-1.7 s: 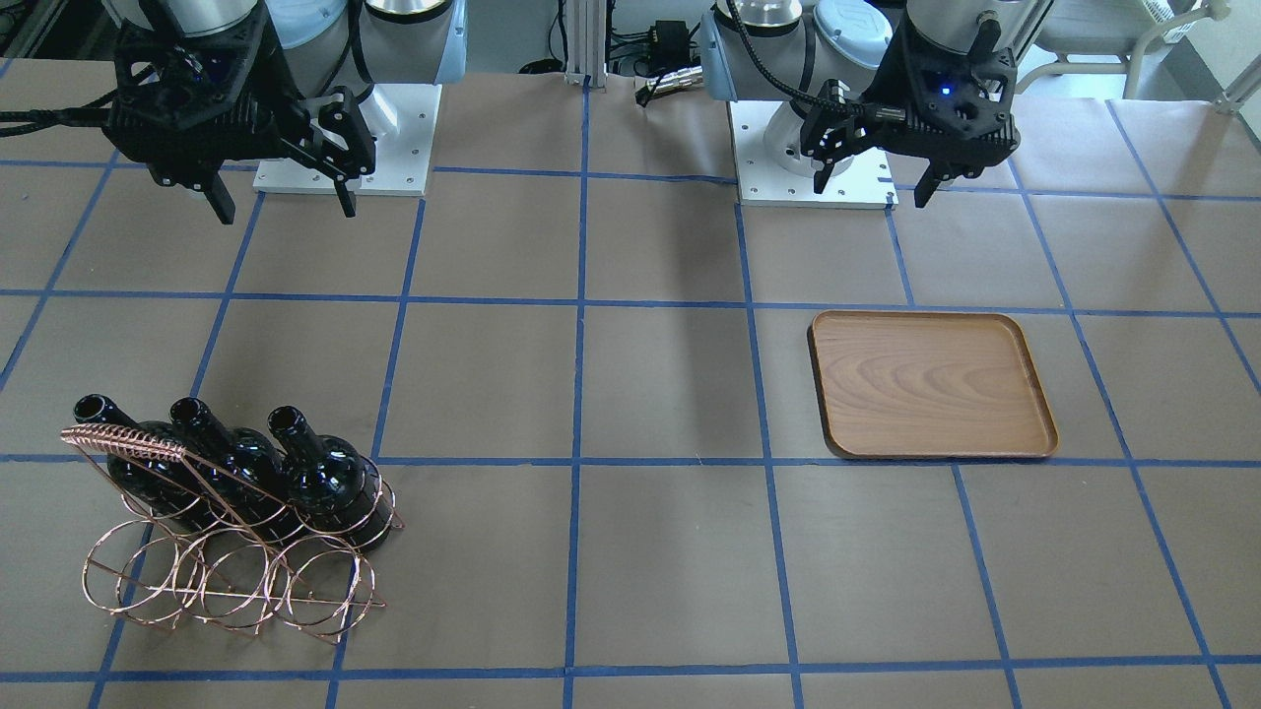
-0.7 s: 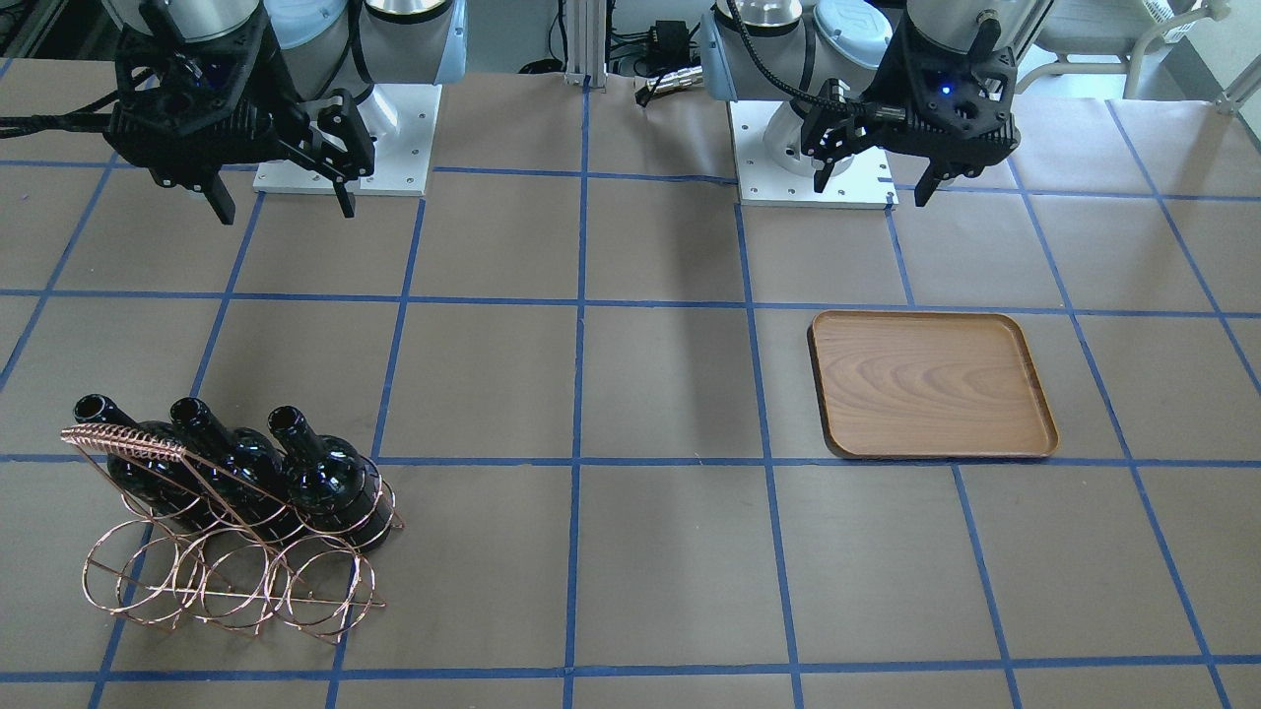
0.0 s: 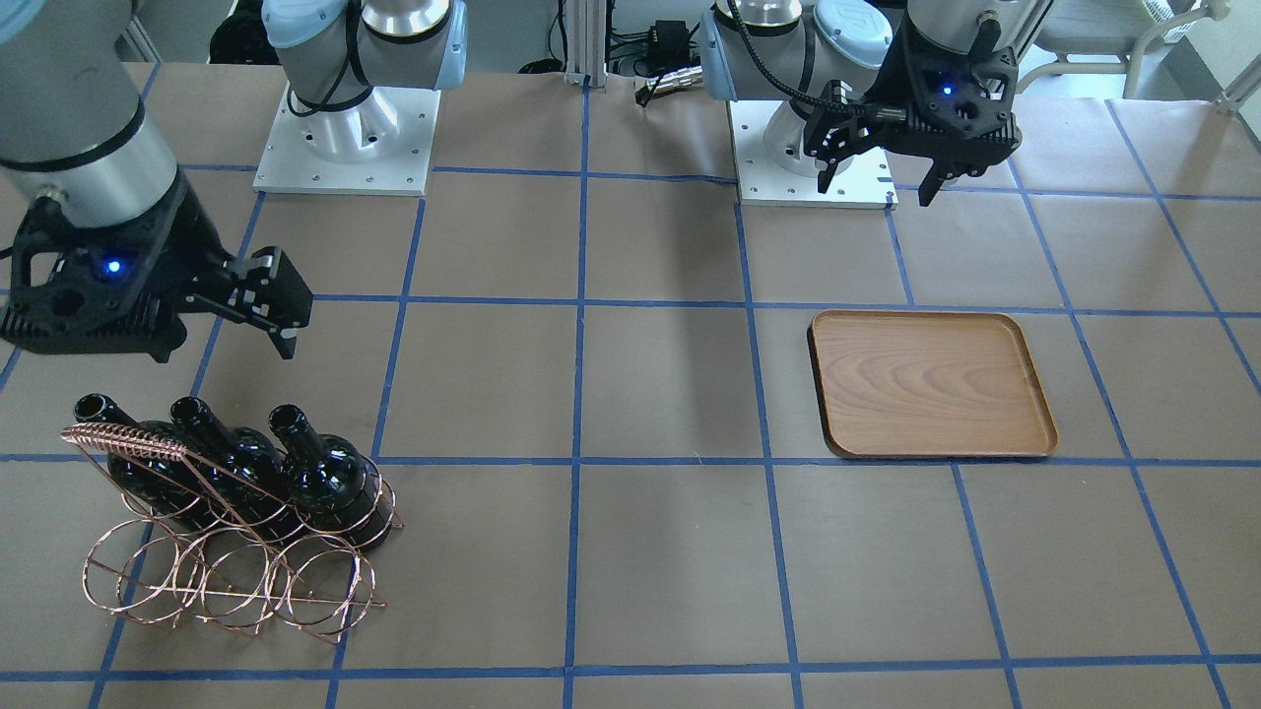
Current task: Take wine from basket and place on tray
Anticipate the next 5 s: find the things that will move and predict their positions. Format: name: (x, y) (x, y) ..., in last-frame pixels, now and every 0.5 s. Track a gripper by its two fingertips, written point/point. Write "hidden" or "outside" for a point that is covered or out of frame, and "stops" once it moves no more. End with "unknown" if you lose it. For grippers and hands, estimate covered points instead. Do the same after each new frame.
dark wine bottle: (242, 469) (242, 469) (242, 469) (236, 420) (229, 357) (268, 316) (450, 343) (549, 365) (586, 383) (621, 400) (621, 400)
robot's left gripper: (915, 198)/(823, 187) (918, 198)/(825, 187) (921, 198)/(828, 187) (921, 198)/(828, 187) (921, 197)/(828, 187) (924, 197)/(831, 187) (946, 197)/(851, 189) (989, 201)/(893, 193) (995, 200)/(899, 192) (991, 197)/(896, 189) (979, 203)/(885, 193)
robot's right gripper: (287, 343)/(173, 346) (243, 406)/(140, 408) (247, 421)/(163, 422) (220, 420)/(184, 420) (176, 341)/(135, 340) (245, 233)/(205, 231) (463, 267)/(430, 264) (613, 303)/(581, 299) (640, 312)/(606, 306) (651, 312)/(569, 300) (522, 297)/(421, 293)

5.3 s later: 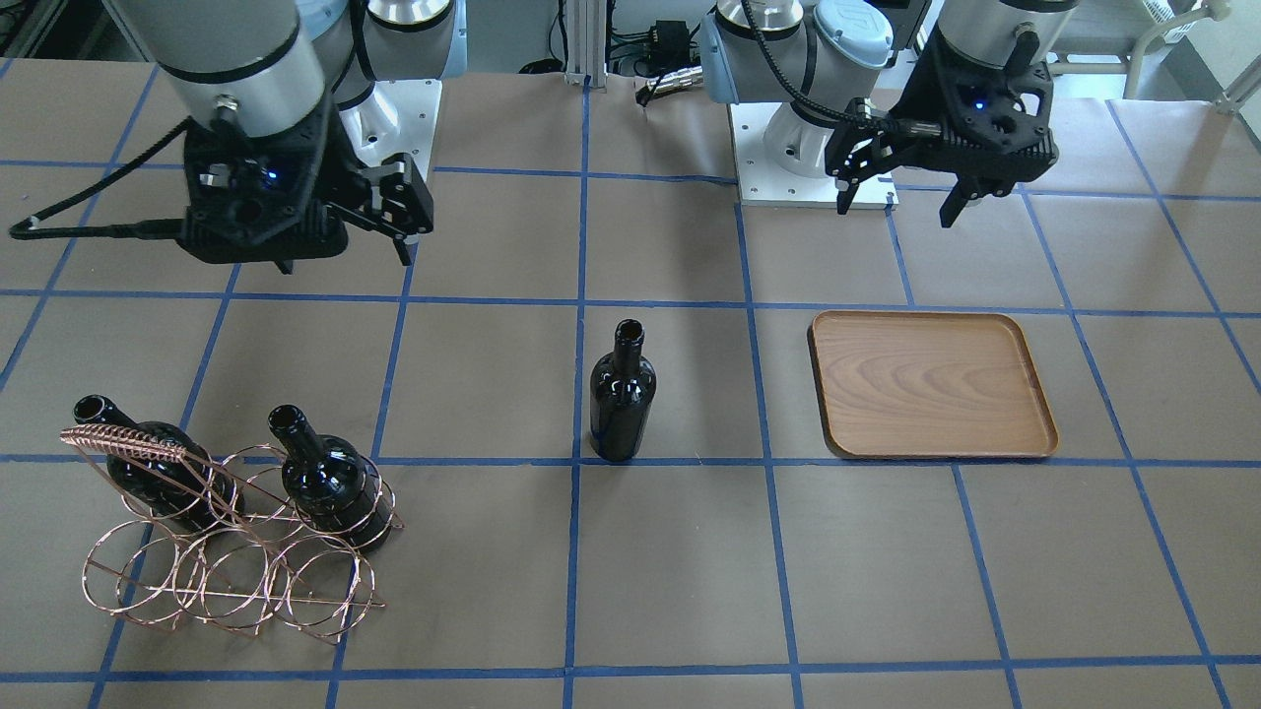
robot's left gripper: (937, 218)/(842, 207) (834, 245)/(738, 225) (712, 280)/(622, 252) (669, 336)/(583, 305) (662, 369)/(579, 336) (655, 385)/(582, 353) (651, 382)/(590, 354) (648, 371)/(599, 349) (651, 374)/(596, 349) (653, 376)/(595, 349) (637, 374)/(611, 361)
robot's right gripper: (408, 258)/(299, 264) (344, 246)/(232, 256) (335, 266)/(218, 275) (339, 267)/(226, 267) (345, 261)/(236, 256) (345, 261)/(236, 256) (356, 259)/(248, 253) (376, 259)/(270, 247) (334, 269)/(227, 253) (281, 267)/(168, 256) (295, 265)/(184, 257)

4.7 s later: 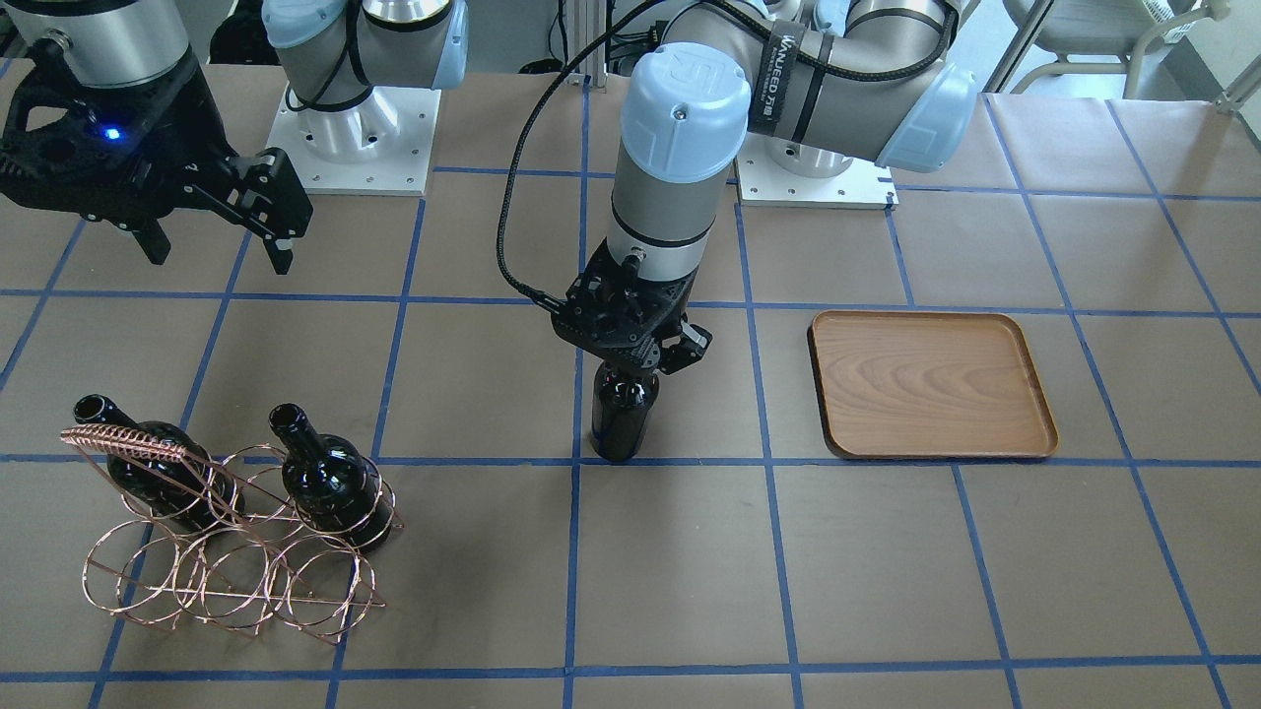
dark wine bottle: (625, 400) (625, 400) (625, 400) (625, 400) (625, 400) (670, 387) (739, 372) (887, 366) (941, 361) (961, 356) (976, 352)
robot's left gripper: (639, 374)/(607, 359) (637, 374)/(611, 361) (637, 373)/(612, 360) (651, 377)/(599, 351) (647, 374)/(604, 353) (650, 359)/(623, 346) (757, 342)/(727, 329) (936, 339)/(905, 329) (997, 322)/(967, 315) (1032, 323)/(1005, 317) (1032, 326)/(1005, 320)
robot's right gripper: (281, 266)/(168, 256) (305, 266)/(199, 256) (309, 267)/(204, 253) (330, 267)/(227, 253) (350, 271)/(246, 257) (349, 272)/(245, 259) (349, 272)/(245, 259) (350, 270)/(243, 261) (329, 268)/(218, 264) (297, 273)/(186, 267) (297, 273)/(187, 264)

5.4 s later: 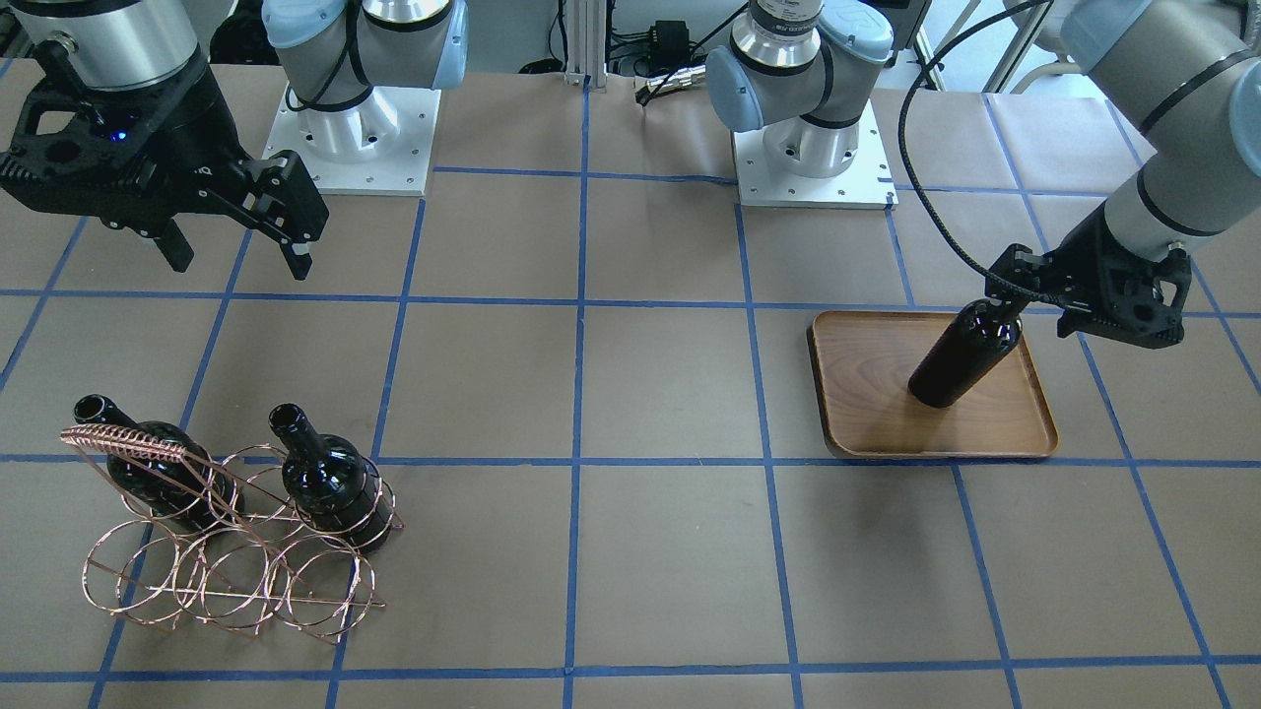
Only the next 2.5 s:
robot's left gripper: (1047, 326)/(993, 314) (1097, 276)/(1009, 267) (1065, 225)/(968, 225) (975, 210)/(876, 207) (916, 199)/(818, 190) (908, 193)/(811, 182)

